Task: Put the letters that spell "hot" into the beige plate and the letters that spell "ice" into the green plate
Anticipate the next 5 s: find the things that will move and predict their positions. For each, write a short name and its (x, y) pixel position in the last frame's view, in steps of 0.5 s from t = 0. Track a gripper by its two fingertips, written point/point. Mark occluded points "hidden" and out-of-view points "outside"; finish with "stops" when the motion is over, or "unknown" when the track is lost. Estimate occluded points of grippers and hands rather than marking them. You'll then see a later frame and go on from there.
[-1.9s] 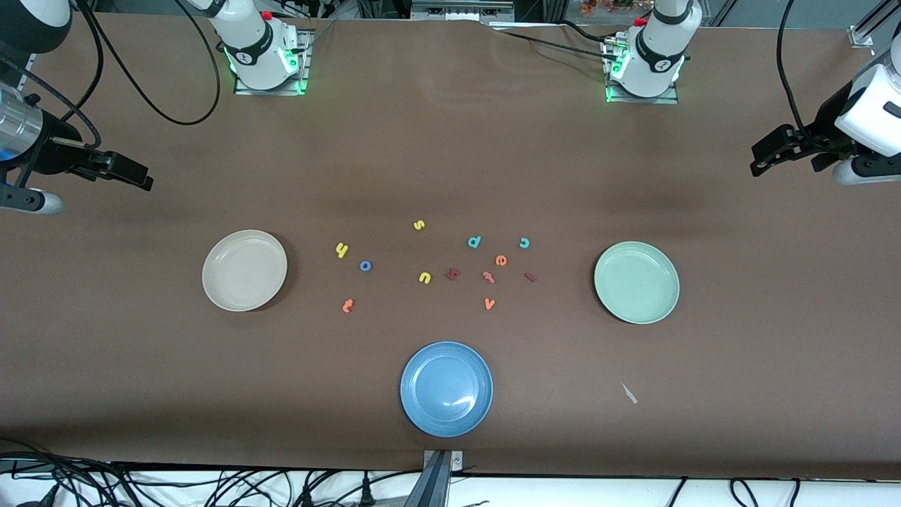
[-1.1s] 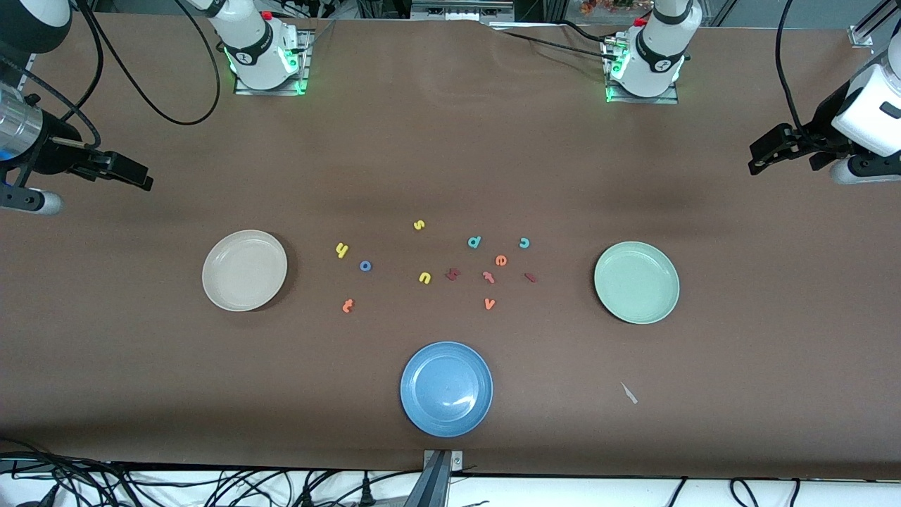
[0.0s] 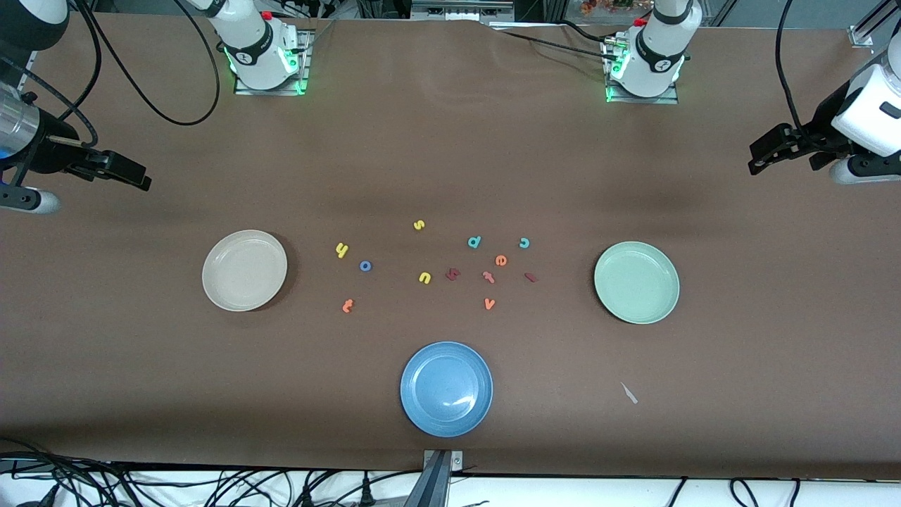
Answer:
robot's right gripper: (97, 177)/(147, 186) (97, 177)/(147, 186) (97, 177)/(146, 186) (97, 177)/(146, 186) (96, 177)/(146, 186) (96, 177)/(146, 186) (96, 177)/(146, 186) (96, 177)/(146, 186) (96, 177)/(146, 186) (106, 185)/(155, 194) (166, 203)/(213, 214)

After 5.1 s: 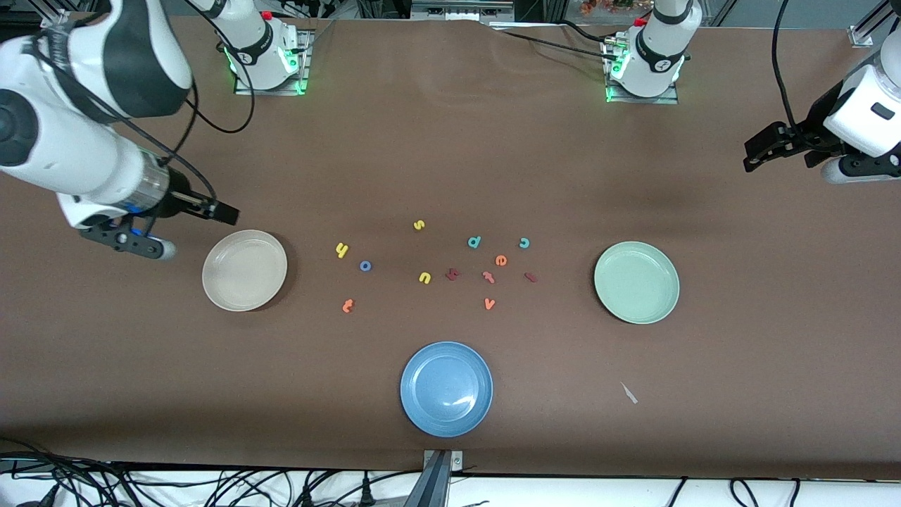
yellow letter h: (342, 251) (342, 251) (342, 251) hidden hidden hidden (342, 251) (342, 251) hidden (241, 258) hidden
robot's left gripper: (747, 167)/(803, 163) (726, 175)/(780, 172) (713, 170)/(765, 166) (678, 198)/(723, 183) (585, 244)/(622, 222) (562, 266)/(593, 240) (564, 268)/(594, 241) (559, 274)/(588, 247) (537, 281)/(560, 258) (525, 280)/(541, 263) (513, 281)/(528, 266)
robot's right gripper: (188, 206)/(232, 220) (267, 232)/(301, 253) (318, 238)/(344, 263) (321, 235)/(346, 259) (322, 235)/(347, 257) (325, 239)/(348, 259) (334, 243)/(349, 256) (340, 249)/(347, 256) (311, 242)/(320, 247) (249, 249)/(259, 250) (233, 254)/(262, 260)

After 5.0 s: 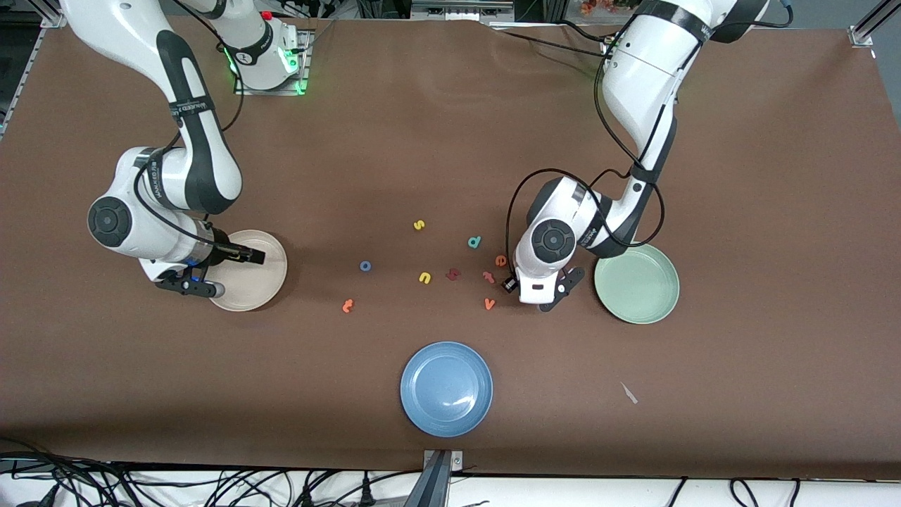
orange letter t: (348, 306) (348, 306) (348, 306) (348, 306) hidden hidden hidden hidden (239, 265) stops
robot's left gripper: (513, 281)/(528, 266) (520, 278)/(523, 275) (521, 280)/(526, 274) (526, 283)/(532, 277) (532, 283)/(534, 281) (556, 282)/(558, 280) (615, 282)/(617, 281) (614, 279)/(630, 272) (534, 266)/(569, 252) (490, 249)/(526, 253) (489, 256)/(516, 261)
robot's right gripper: (232, 254)/(261, 259) (272, 262)/(305, 276) (309, 285)/(340, 301) (323, 297)/(354, 314) (335, 300)/(356, 311) (344, 305)/(350, 308) (318, 300)/(325, 303) (254, 281)/(261, 283) (237, 263)/(254, 265) (288, 259)/(322, 271) (329, 265)/(364, 277)

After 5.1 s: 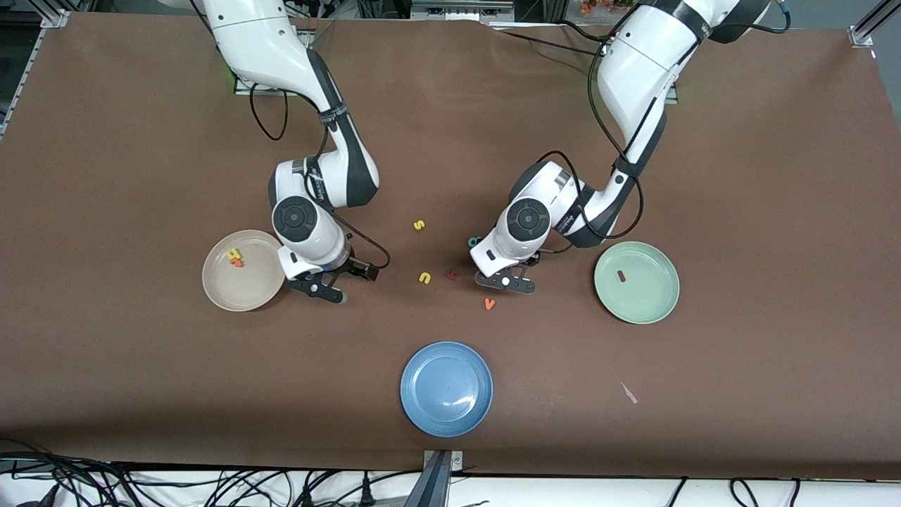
robot's left gripper: (489, 256)/(516, 261) (496, 258)/(510, 261) (514, 260)/(524, 261) (596, 263)/(607, 265) (619, 271)/(630, 273) (601, 275)/(630, 280) (537, 255)/(575, 256) (506, 232)/(540, 240) (503, 233)/(534, 242) (517, 238)/(526, 240) (531, 247)/(539, 249)
robot's right gripper: (333, 265)/(367, 277) (346, 267)/(379, 278) (348, 267)/(378, 277) (353, 269)/(375, 276) (353, 267)/(375, 275) (354, 267)/(374, 274) (357, 267)/(374, 273) (360, 266)/(374, 271) (363, 266)/(373, 270) (298, 272)/(309, 273) (257, 276)/(271, 275)

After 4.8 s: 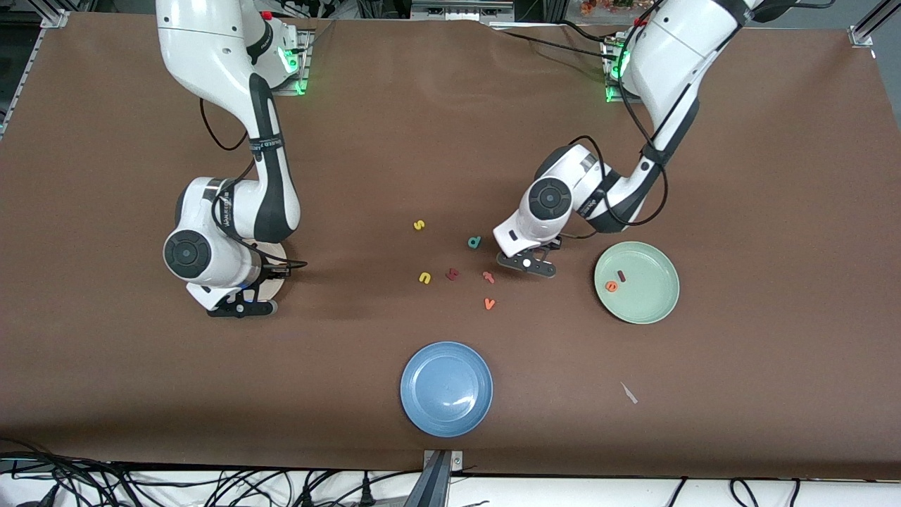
robot's left gripper: (523, 243)/(530, 245) (562, 255)/(570, 257) (619, 273)/(627, 276) (633, 274)/(646, 278) (627, 270)/(665, 282) (652, 262)/(699, 274) (699, 222)/(756, 232) (729, 191)/(786, 200) (714, 171)/(769, 180) (733, 177)/(790, 185) (741, 177)/(800, 184)
robot's right gripper: (267, 275)/(279, 275) (243, 279)/(275, 280) (254, 279)/(291, 288) (237, 276)/(273, 289) (192, 271)/(234, 276) (99, 196)/(150, 201) (96, 169)/(150, 173) (88, 173)/(140, 177) (95, 171)/(147, 175) stops

